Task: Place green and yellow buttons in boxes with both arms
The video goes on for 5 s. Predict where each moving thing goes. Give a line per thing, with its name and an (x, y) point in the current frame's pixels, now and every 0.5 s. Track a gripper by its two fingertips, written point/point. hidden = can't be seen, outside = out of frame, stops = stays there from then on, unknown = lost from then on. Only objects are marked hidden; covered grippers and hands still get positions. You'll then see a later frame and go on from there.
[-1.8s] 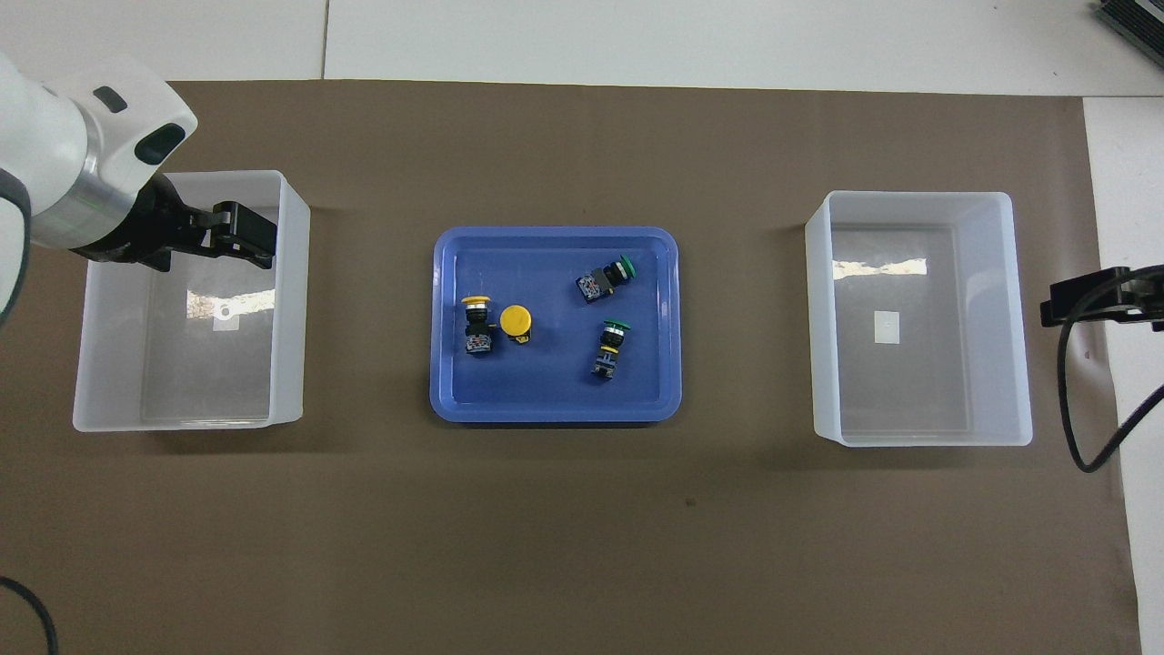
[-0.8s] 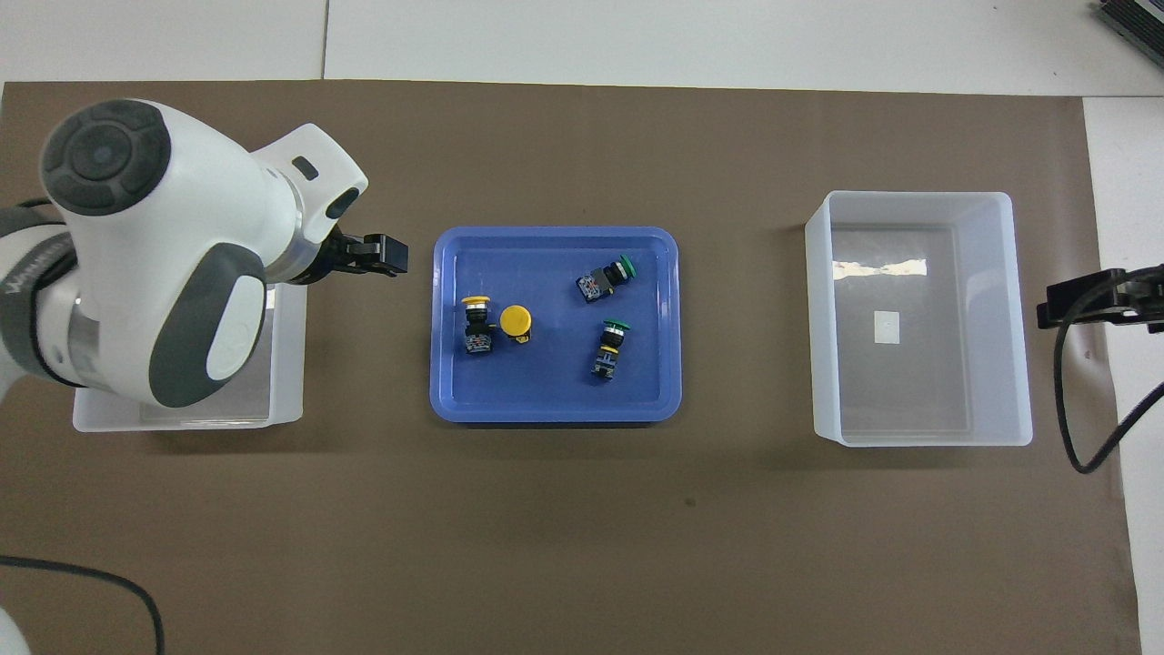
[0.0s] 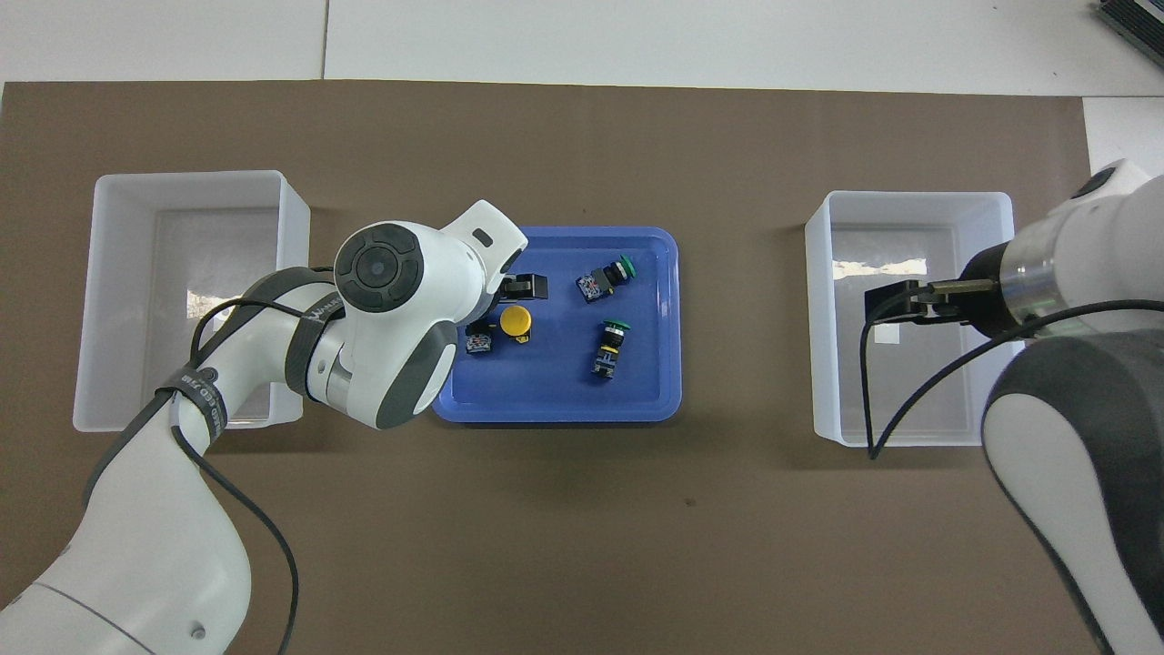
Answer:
yellow mushroom button: (516, 324) (516, 324) (516, 326) (499, 315) (410, 259) (284, 232) (191, 220) (202, 252) (217, 262) stops
green button with yellow tab: (611, 349) (611, 349) (611, 349) (611, 349) (611, 349) (608, 349) (611, 348) (669, 330) (839, 292) (908, 281) (895, 282)
robot's left gripper: (528, 287)/(465, 291) (543, 296)/(482, 300) (531, 309)/(494, 311) (519, 305)/(497, 306) (408, 231)/(384, 236) (231, 191)/(205, 193) (209, 204)/(185, 203) (214, 237)/(191, 235) (232, 247)/(195, 245) (223, 229)/(154, 223) (314, 206)/(239, 200)
robot's right gripper: (955, 314)/(869, 314) (760, 314)/(687, 300) (728, 323)/(660, 303) (698, 340)/(633, 318) (650, 349)/(590, 327) (629, 357)/(576, 339) (612, 354)/(592, 346) (671, 336)/(648, 327) (858, 292)/(834, 287) (926, 281)/(904, 283) (935, 275)/(881, 280)

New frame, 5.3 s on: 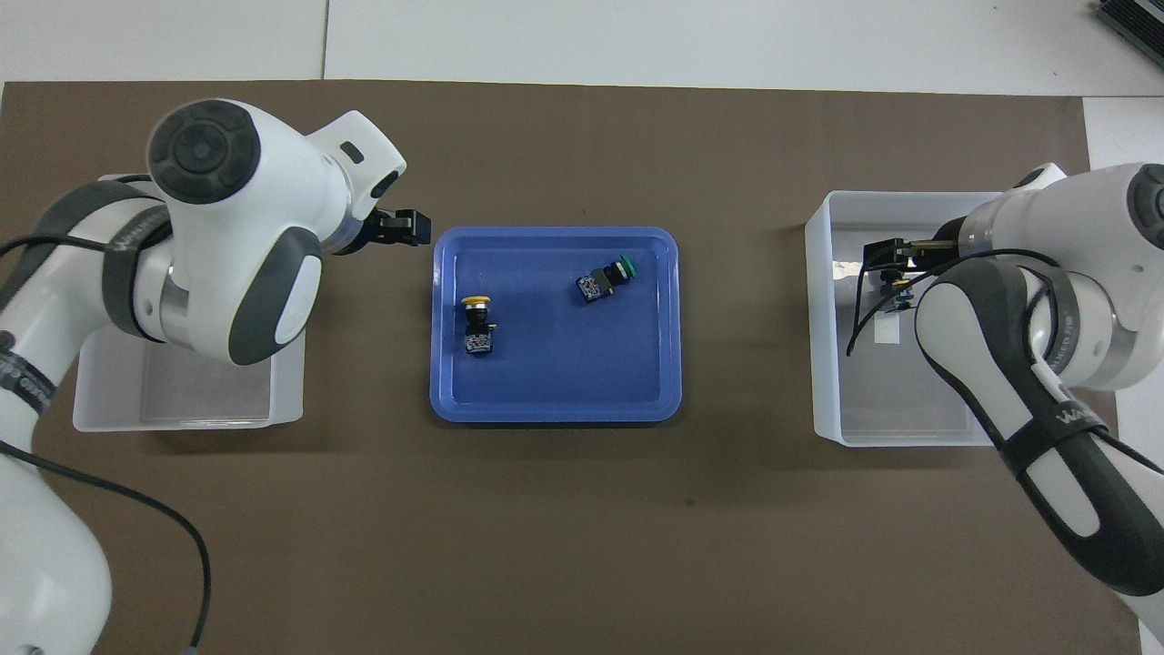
yellow button with black body: (477, 324) (477, 324) (476, 323) (468, 315) (377, 252) (213, 235) (146, 252) (168, 273) (179, 278) stops
green button with black body: (606, 278) (606, 278) (606, 278) (606, 278) (606, 278) (606, 283) (613, 286) (675, 292) (872, 314) (916, 351) (880, 353)
robot's left gripper: (412, 234)/(343, 232) (485, 294)/(435, 295) (493, 311)/(454, 312) (482, 302)/(460, 303) (383, 232)/(358, 236) (211, 217)/(184, 218) (156, 231)/(130, 232) (176, 257)/(152, 259) (183, 263)/(155, 264) (182, 252)/(143, 254) (181, 218)/(134, 216)
robot's right gripper: (931, 266)/(866, 262) (838, 275)/(774, 249) (728, 280)/(675, 239) (637, 295)/(591, 251) (637, 302)/(591, 261) (618, 298)/(588, 271) (614, 297)/(594, 279) (683, 297)/(657, 279) (921, 314)/(890, 312) (927, 354)/(901, 359) (908, 352)/(877, 355)

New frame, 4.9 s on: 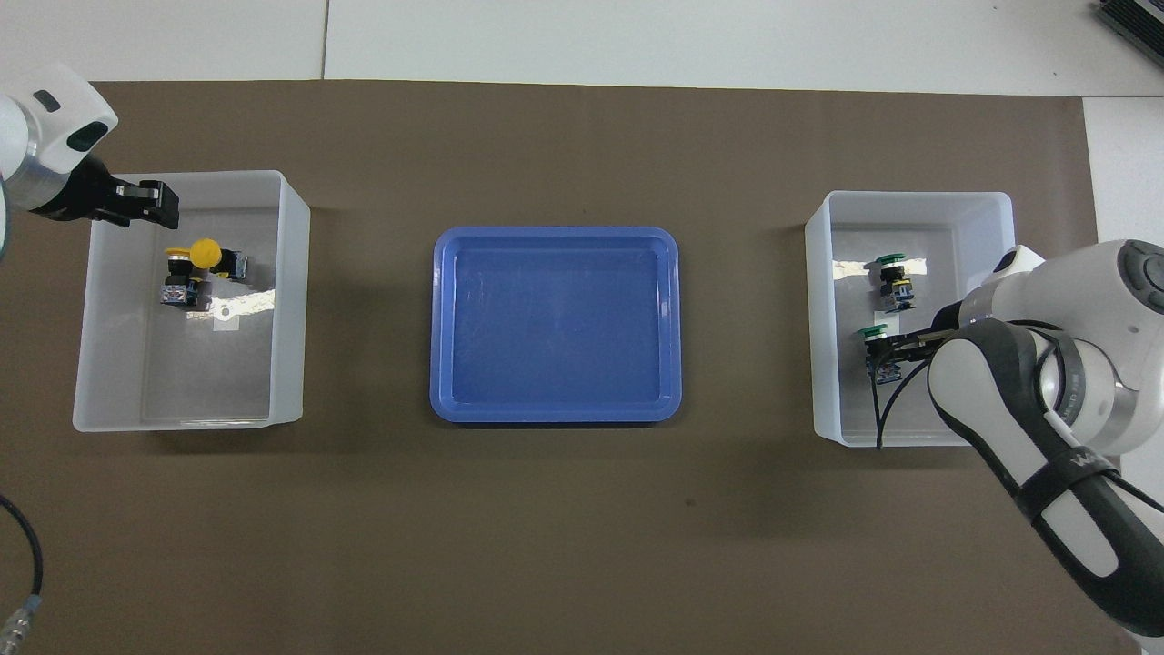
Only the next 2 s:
robot's left gripper: (170, 217)/(124, 215) (265, 237)/(216, 231) (196, 257)/(136, 251) (156, 247)/(89, 239) (168, 294)/(69, 283)
robot's right gripper: (907, 353)/(878, 356) (970, 306)/(902, 306) (1069, 293)/(984, 288) outside/(1077, 328) outside/(1071, 332)

